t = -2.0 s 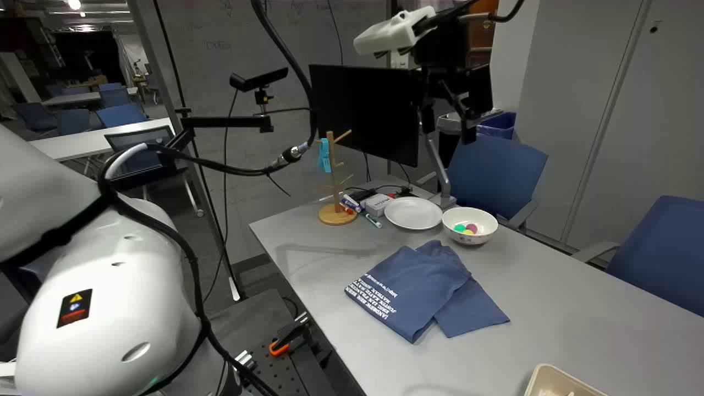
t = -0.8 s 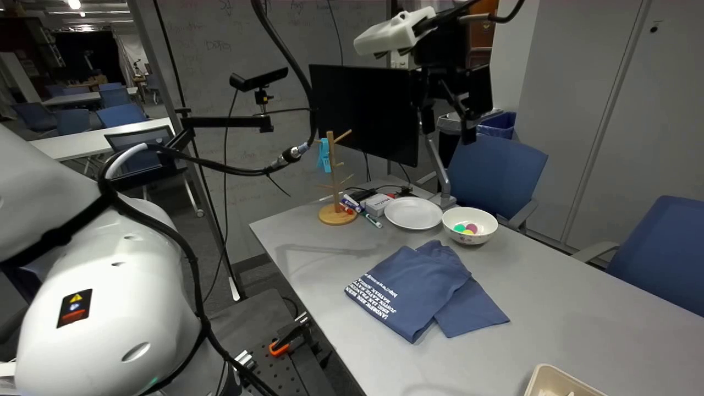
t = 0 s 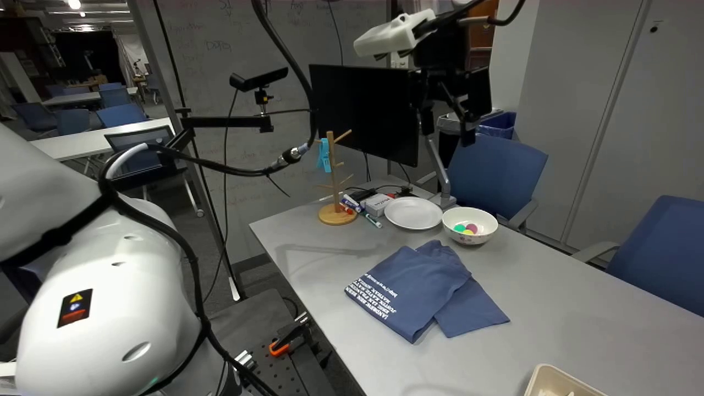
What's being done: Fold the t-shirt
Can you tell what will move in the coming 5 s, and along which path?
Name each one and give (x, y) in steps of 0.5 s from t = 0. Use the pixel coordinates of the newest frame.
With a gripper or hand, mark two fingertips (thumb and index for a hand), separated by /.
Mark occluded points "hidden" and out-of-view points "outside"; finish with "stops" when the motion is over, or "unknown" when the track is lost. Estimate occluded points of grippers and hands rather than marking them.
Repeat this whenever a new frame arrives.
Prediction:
gripper: (470, 144)/(433, 135) (454, 179)/(421, 167) (426, 221)/(401, 205) (410, 251)/(388, 232) (407, 260)/(385, 241) (409, 303)/(392, 277) (416, 321)/(405, 290) (414, 326)/(404, 296) (413, 346)/(403, 315) (418, 340)/(411, 316) (408, 329)/(407, 324)

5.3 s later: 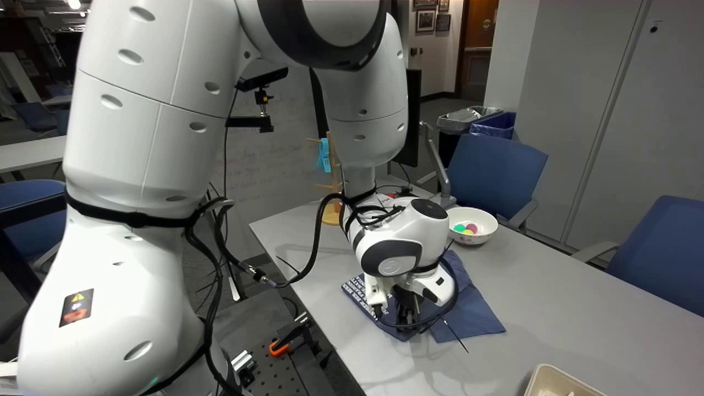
blue t-shirt: (422, 295) (410, 312) (417, 315) (438, 308) (462, 294) (472, 293) stops
white VR controller: hidden hidden hidden (39, 262) (41, 232) (46, 211) (37, 194) (22, 191) (23, 207) (33, 224) (46, 225)
human hand: outside outside outside (22, 242)/(31, 254) (43, 223)/(53, 240) (50, 217)/(61, 230) (42, 202)/(61, 205) (27, 194)/(51, 195) (23, 213)/(42, 220) (33, 233)/(47, 244) (44, 235)/(56, 245)
gripper: (400, 329)/(399, 328) (359, 334)/(359, 332) (381, 314)/(381, 313) (429, 283)/(430, 282) (474, 263)/(474, 262) (474, 269)/(474, 268) (490, 281)/(488, 266) (476, 276)/(467, 252) (452, 282)/(439, 261) (438, 298)/(425, 276) (437, 316)/(423, 295)

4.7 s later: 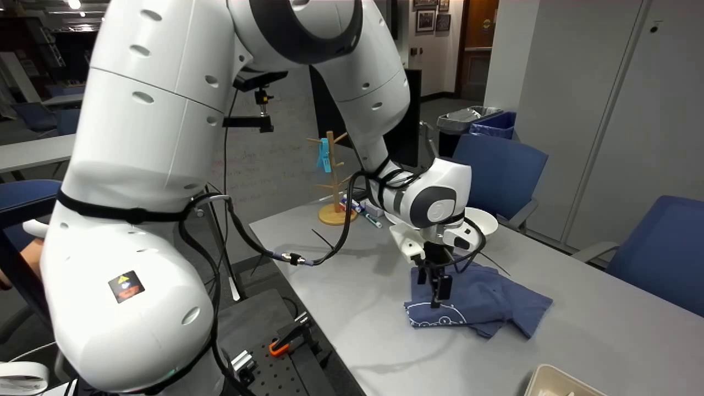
white VR controller: (40, 229) (52, 222) (58, 205) hidden hidden hidden hidden hidden hidden (73, 144) (38, 109)
human hand: (40, 238)/(53, 248) (48, 232)/(59, 243) (54, 219)/(67, 228) (49, 225)/(63, 233) (43, 234)/(57, 243) (55, 222)/(68, 231) (51, 226)/(65, 235) (61, 216)/(75, 225) (77, 185)/(96, 191) (75, 146)/(103, 150) (37, 110)/(76, 111)
gripper: (435, 306)/(422, 285) (441, 321)/(426, 302) (443, 318)/(427, 301) (437, 310)/(420, 294) (434, 315)/(419, 305) (439, 312)/(422, 304) (438, 310)/(422, 305) (429, 310)/(426, 308) (429, 309)/(428, 309) (445, 309)/(443, 309) (446, 305)/(445, 305)

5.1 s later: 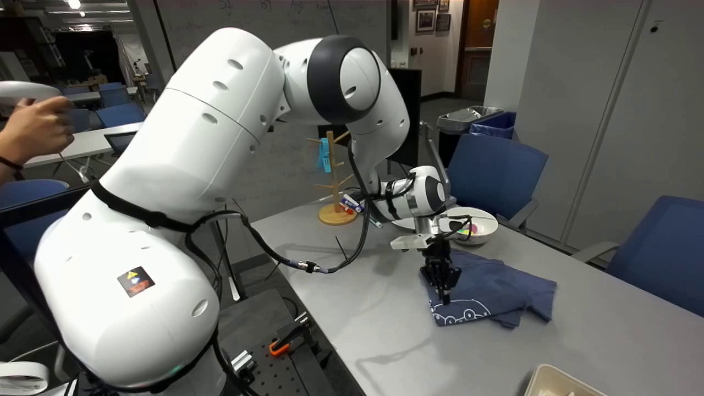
blue t-shirt: (486, 289) (490, 282) (488, 282) (471, 302) (466, 308) (465, 302) (464, 294) (462, 290) stops
white VR controller: (29, 99) (29, 103) (20, 206) hidden (20, 167) hidden hidden hidden (53, 155) hidden hidden
human hand: (26, 100)/(68, 101) (24, 106)/(68, 109) (16, 203)/(41, 216) outside (22, 157)/(48, 174) (39, 182)/(59, 196) (59, 207)/(74, 218) (59, 175)/(85, 186) (59, 147)/(95, 158) outside outside
gripper: (447, 303)/(446, 303) (454, 296)/(453, 295) (452, 294)/(450, 294) (420, 318)/(419, 317) (416, 315)/(415, 314) (431, 267)/(430, 266) (441, 258)/(440, 257) (436, 261)/(434, 260) (435, 264)/(422, 257) (432, 248)/(410, 236) (422, 238)/(399, 224)

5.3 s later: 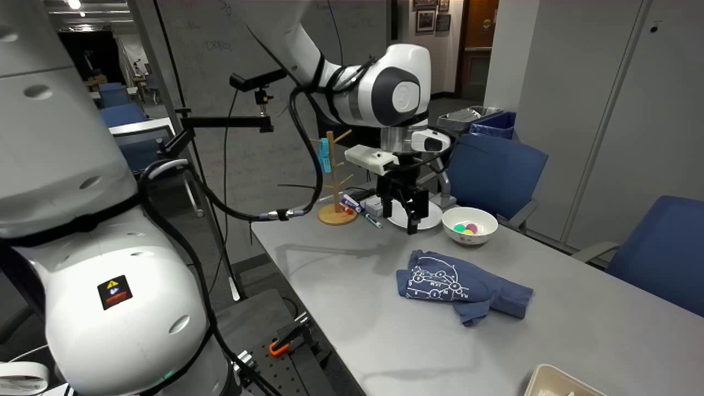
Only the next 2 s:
gripper: (413, 233)/(390, 218) (399, 224)/(376, 208) (398, 225)/(375, 209) (407, 214)/(383, 198) (406, 215)/(383, 199)

